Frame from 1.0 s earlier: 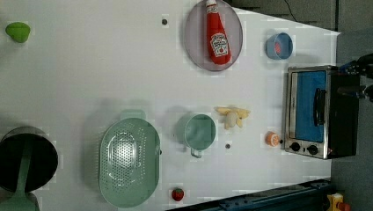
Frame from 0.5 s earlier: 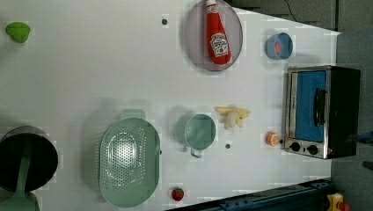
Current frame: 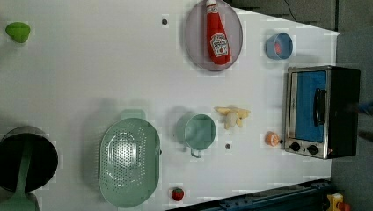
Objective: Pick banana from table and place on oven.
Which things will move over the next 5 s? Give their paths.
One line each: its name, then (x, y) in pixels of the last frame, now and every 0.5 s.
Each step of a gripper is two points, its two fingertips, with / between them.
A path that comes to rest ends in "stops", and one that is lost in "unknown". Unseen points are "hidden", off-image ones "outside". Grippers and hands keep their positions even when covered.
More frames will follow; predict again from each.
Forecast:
peeled toy banana: (233, 116) (233, 116) (233, 116) (231, 115) (230, 114) (250, 112) (298, 105) (362, 98) (367, 109) (356, 117) (354, 114)
black robot gripper: (356, 108)/(358, 134) (261, 102)/(276, 121) (240, 109)/(256, 127) (229, 111)/(242, 124) (222, 111)/(231, 118) (241, 108)/(252, 115) (290, 100)/(304, 110) (351, 90)/(368, 103) outside (349, 111)/(362, 121) (351, 104)/(362, 119)

